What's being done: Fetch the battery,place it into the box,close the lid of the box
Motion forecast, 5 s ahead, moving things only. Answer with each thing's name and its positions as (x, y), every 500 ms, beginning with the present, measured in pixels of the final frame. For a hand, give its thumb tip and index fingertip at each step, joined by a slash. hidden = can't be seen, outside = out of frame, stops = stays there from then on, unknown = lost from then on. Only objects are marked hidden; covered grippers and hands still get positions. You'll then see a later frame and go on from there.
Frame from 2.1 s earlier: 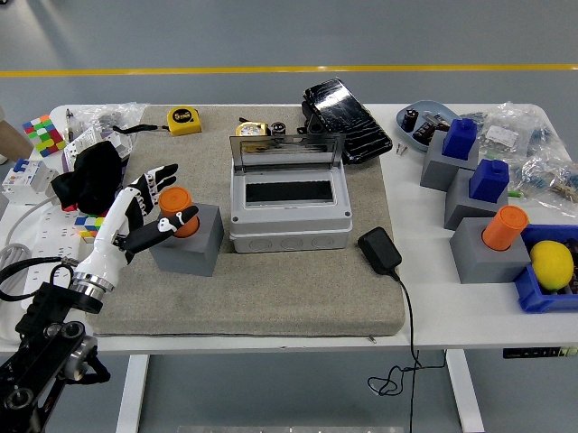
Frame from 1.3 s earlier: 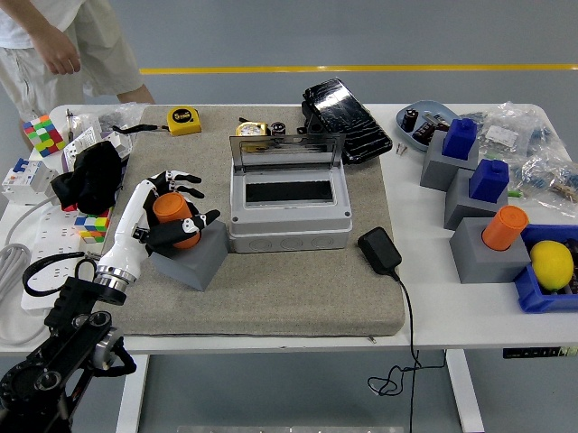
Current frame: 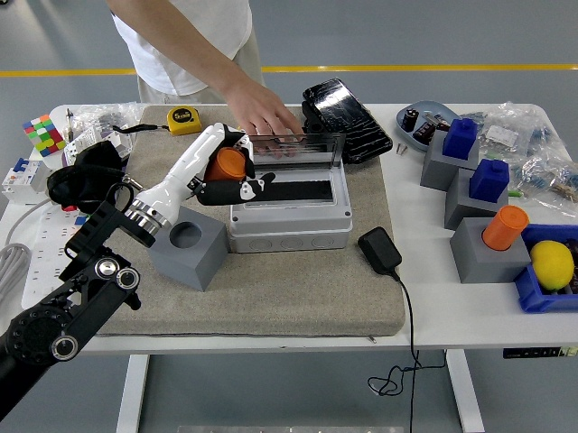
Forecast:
orange cylindrical battery: (226, 168) (291, 185) (312, 183) (312, 193) (297, 193) (298, 191) (297, 191) (298, 191) (302, 193) (301, 196) (299, 198)
white and black robot hand: (274, 175)/(252, 174) (326, 204)/(322, 185) (342, 203)/(332, 193) (332, 217)/(352, 178) (347, 207)/(363, 137) (332, 206)/(335, 158) (303, 219)/(301, 167) (282, 235)/(275, 180) (340, 238)/(338, 193) (355, 239)/(353, 199) (327, 234)/(324, 193)
human hand on the right: (302, 133)/(294, 147) (295, 133)/(290, 149) (294, 134)/(288, 151) (294, 135)/(289, 152) (288, 133)/(284, 152) (289, 133)/(285, 152) (301, 143)/(299, 156) stops

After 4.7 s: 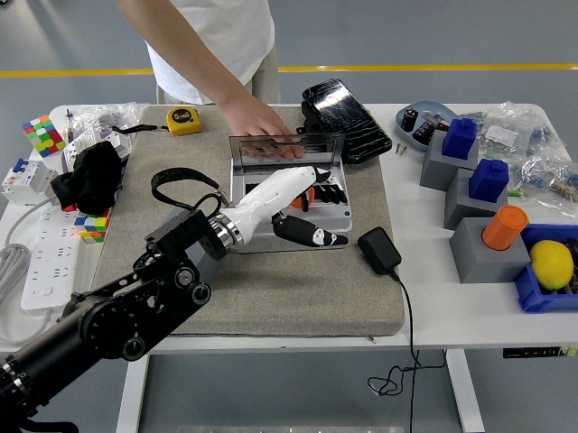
tinted transparent box lid: (287, 152) (287, 152) (287, 152) (287, 152) (287, 154) (288, 163) (290, 180) (291, 187) stops
white and black robot hand: (348, 241)/(346, 201) (313, 230)/(309, 187) (294, 202)/(287, 159) (292, 171)/(286, 128) (291, 180)/(286, 135) (299, 203)/(296, 157) (293, 201)/(288, 155) (197, 150)/(181, 115) (109, 124)/(89, 101) (96, 131)/(77, 112) (97, 138)/(80, 121)
human hand on the right: (300, 143)/(300, 156) (300, 143)/(300, 156) (299, 143)/(300, 156) (299, 143)/(300, 156) (298, 142)/(300, 156) (296, 141)/(300, 157) (288, 131)/(296, 146) (229, 67)/(236, 81) outside outside outside

